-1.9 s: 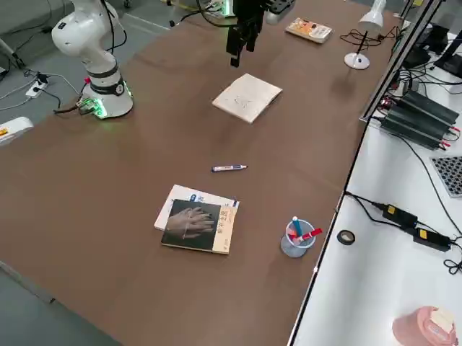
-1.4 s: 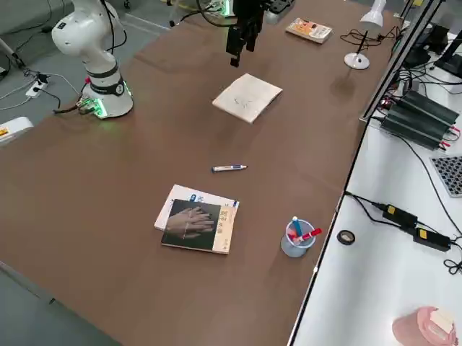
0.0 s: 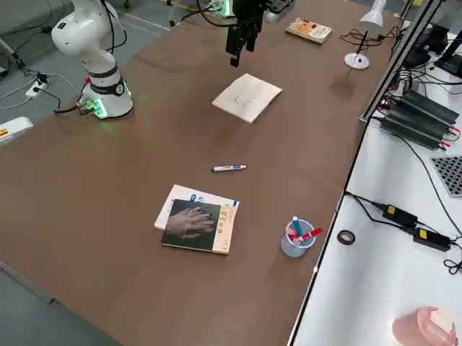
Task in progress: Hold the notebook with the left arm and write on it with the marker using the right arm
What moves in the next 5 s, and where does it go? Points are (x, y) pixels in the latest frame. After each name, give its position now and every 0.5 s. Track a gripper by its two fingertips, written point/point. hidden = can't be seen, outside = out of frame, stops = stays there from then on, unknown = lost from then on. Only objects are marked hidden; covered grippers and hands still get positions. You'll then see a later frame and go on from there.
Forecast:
robot's left gripper: outside outside (277, 14)/(284, 6) (268, 32)/(274, 23) (269, 44)/(276, 35) (267, 54)/(274, 45) (268, 59)/(275, 50) (265, 68)/(272, 59) (263, 76)/(270, 67) (264, 79)/(270, 69) (266, 82)/(273, 73)
robot's right gripper: (235, 65)/(250, 51) (235, 65)/(250, 51) (235, 65)/(249, 51) (235, 65)/(249, 51) (234, 66)/(249, 52) (235, 66)/(249, 52) (237, 65)/(252, 51) (239, 61)/(254, 47) stops

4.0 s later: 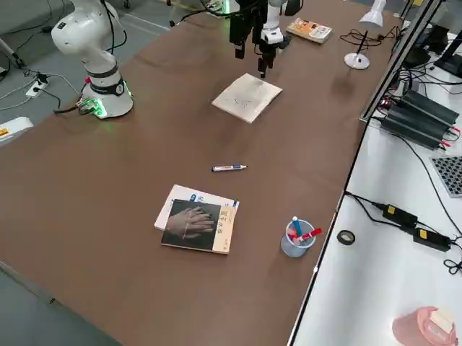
robot's left gripper: (263, 76)/(270, 67) (264, 79)/(270, 69) (266, 82)/(273, 73) (266, 83)/(273, 74) (267, 85)/(274, 76) (269, 87)/(276, 79) stops
robot's right gripper: (240, 57)/(256, 44) (241, 57)/(256, 44) (241, 59)/(255, 46) (241, 65)/(255, 52) (242, 69)/(256, 55) (242, 69)/(256, 55) (244, 66)/(257, 53) (245, 62)/(258, 49) (245, 59)/(258, 46) (244, 59)/(258, 46) (242, 62)/(255, 49)

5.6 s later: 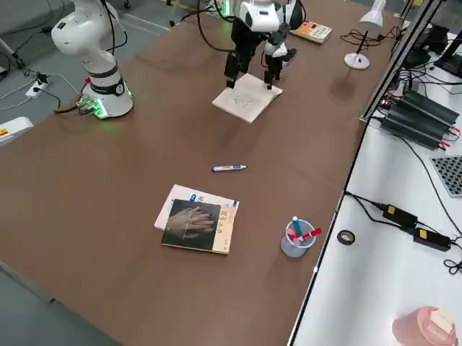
robot's right gripper: (231, 86)/(244, 72) (228, 117)/(234, 100) (234, 138)/(233, 121) (229, 159)/(226, 141) (225, 165)/(223, 147) (222, 168)/(220, 150) (223, 174)/(221, 156) (223, 176)/(222, 159) (225, 174)/(223, 164) (225, 174)/(225, 167) (225, 172)/(225, 168)

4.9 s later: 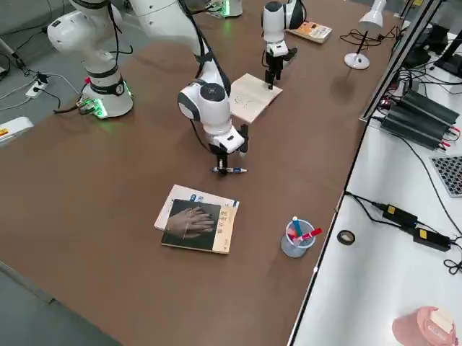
white and blue marker: (230, 170) (235, 161) (238, 154) hidden hidden hidden hidden hidden hidden hidden hidden
robot's right gripper: (225, 172)/(225, 169) (227, 168)/(228, 164) (233, 149)/(235, 146) (240, 123)/(243, 121) (247, 102)/(251, 101) (250, 90)/(254, 89) (254, 74)/(258, 73) (248, 74)/(252, 73) (241, 76)/(244, 76) (235, 78)/(239, 77) (229, 80)/(233, 80)

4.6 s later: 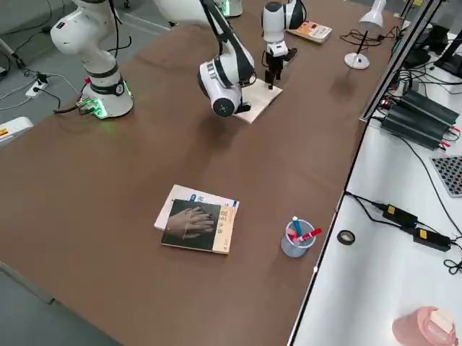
robot's right gripper: (234, 78)/(238, 78) (228, 81)/(232, 80) (225, 82)/(229, 81) (223, 84)/(227, 83) (222, 85)/(226, 84) (222, 86)/(226, 85) (221, 87)/(224, 86) stops

